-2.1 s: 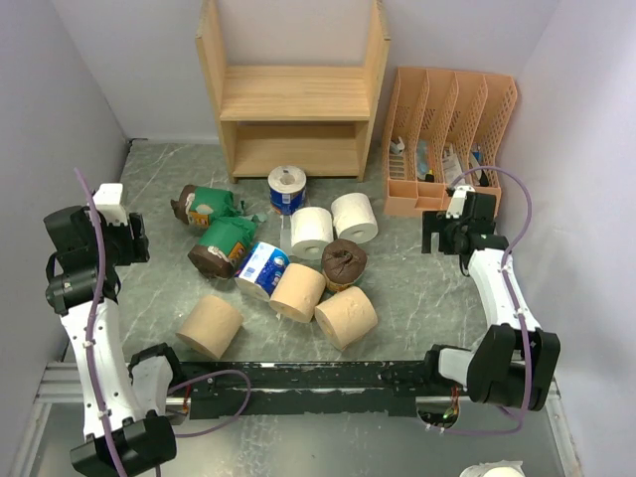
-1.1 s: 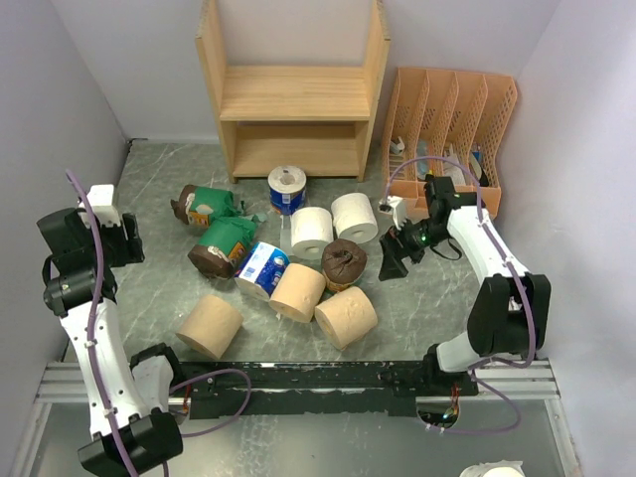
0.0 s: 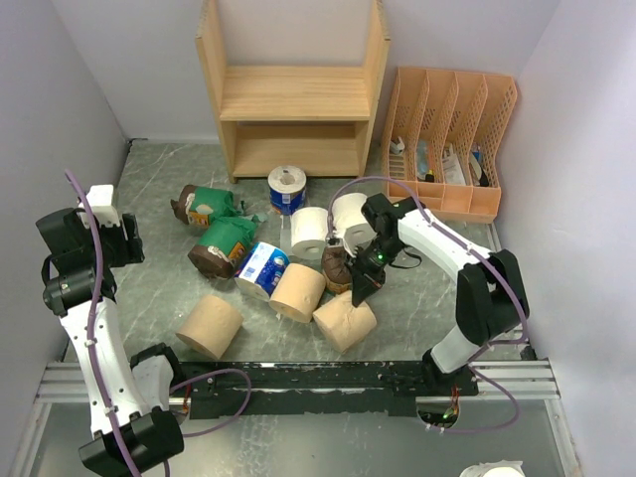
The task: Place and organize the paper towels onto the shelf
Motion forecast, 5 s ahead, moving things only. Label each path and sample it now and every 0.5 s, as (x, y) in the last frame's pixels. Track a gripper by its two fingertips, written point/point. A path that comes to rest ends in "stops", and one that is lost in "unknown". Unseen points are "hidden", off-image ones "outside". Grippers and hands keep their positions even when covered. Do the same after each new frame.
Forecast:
tan paper roll: (345, 321) (351, 280) (356, 217) (347, 173) (328, 144) (342, 145) stops
robot's right gripper: (354, 302)/(355, 301) (361, 265)/(361, 262) (362, 210)/(363, 207) (335, 175)/(335, 172) (316, 150)/(316, 147) (334, 152)/(334, 149) (335, 148)/(335, 140) (334, 151)/(335, 131) (351, 234)/(349, 203) (363, 294)/(358, 269) (345, 287)/(341, 264)

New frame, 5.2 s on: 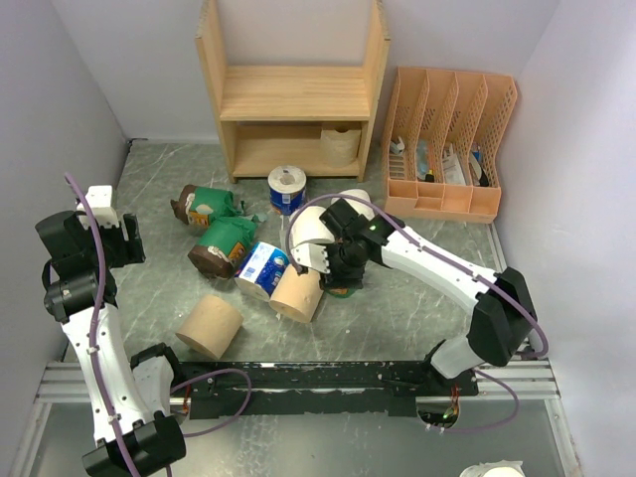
green and brown wrapped roll: (344, 267) (343, 265) (336, 241) (340, 234) (331, 188) (322, 164) (315, 159) (313, 154) stops
robot's right gripper: (342, 287)/(339, 267) (338, 271)/(338, 269) (340, 227)/(340, 225) (343, 228)/(343, 226) (331, 165)/(332, 163) (317, 156)/(317, 154) (319, 141)/(319, 139) (318, 135)/(318, 134) (320, 128)/(321, 127) (320, 125)/(321, 124) (313, 127)/(314, 127)

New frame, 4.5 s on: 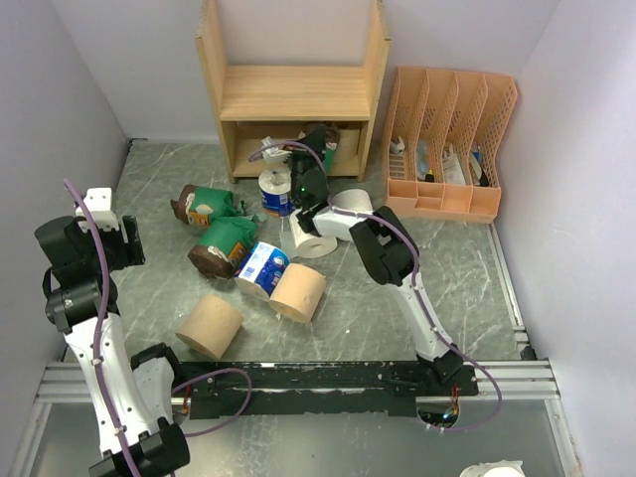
green and brown wrapped roll: (316, 151) (313, 152) (310, 159) (295, 166) (286, 176) (287, 190) (288, 195) stops
blue and white wrapped roll: (277, 192) (277, 192) (274, 192) (259, 191) (245, 190) stops
robot's right gripper: (320, 125)/(321, 124) (313, 128)/(314, 127) (309, 147)/(311, 145) (293, 153)/(306, 130) (282, 175)/(294, 145) (284, 211)/(292, 183) (280, 190)/(292, 153) (328, 286)/(326, 257) (315, 288)/(313, 264) (307, 279)/(306, 269) (309, 282)/(309, 281)

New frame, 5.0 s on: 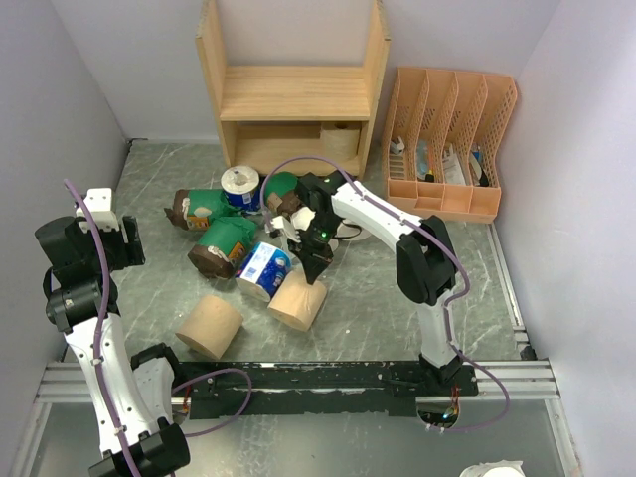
tan paper roll: (298, 301) (302, 244) (322, 183) (325, 150) (307, 147) (301, 143) stops
robot's right gripper: (309, 282)/(309, 281) (316, 232)/(316, 230) (330, 175)/(331, 173) (317, 162)/(317, 160) (301, 157)/(301, 155) (305, 149)/(305, 144) (303, 152)/(304, 136) (274, 171)/(279, 145) (294, 217)/(299, 193) (308, 197)/(314, 175) (302, 202)/(307, 180)

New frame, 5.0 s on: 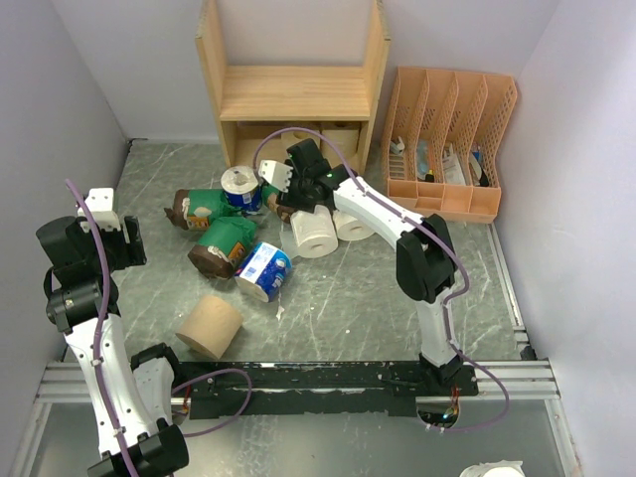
green and brown wrapped roll: (288, 196) (287, 198) (287, 199) (287, 199) (301, 196) (318, 193) (335, 187) (338, 176) (342, 164) (344, 154) (342, 149)
robot's right gripper: (302, 202)/(307, 181) (294, 200)/(299, 180) (293, 206)/(295, 192) (295, 198)/(295, 195) (297, 181)/(298, 180) (323, 184)/(325, 183) (356, 190)/(357, 191) (348, 170)/(349, 172) (355, 159)/(355, 161) (353, 153)/(353, 155) (349, 141)/(350, 143)

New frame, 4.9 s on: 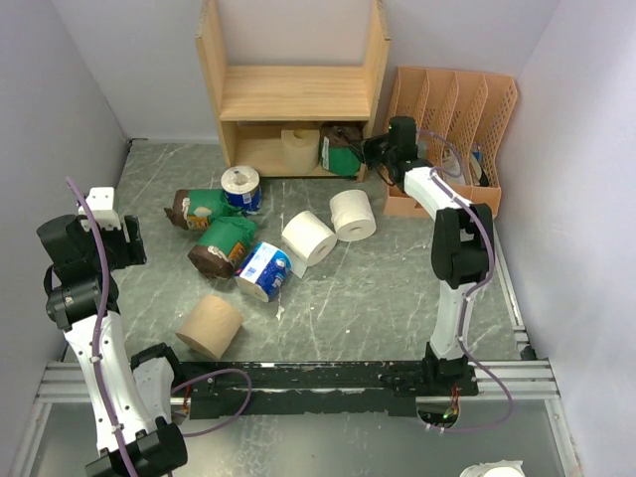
green and brown wrapped roll: (222, 247) (222, 247) (222, 247) (222, 247) (222, 247) (222, 247) (222, 247) (222, 248) (217, 251) (217, 245) (236, 199)
robot's right gripper: (351, 144)/(351, 145) (345, 135)/(349, 154) (348, 119)/(356, 149) (340, 145)/(359, 152) (285, 253)/(300, 220) (256, 229)/(258, 202) (253, 249)/(254, 228) (240, 253)/(243, 232) (230, 248)/(233, 233) (229, 248)/(229, 246) (245, 201)/(245, 199)

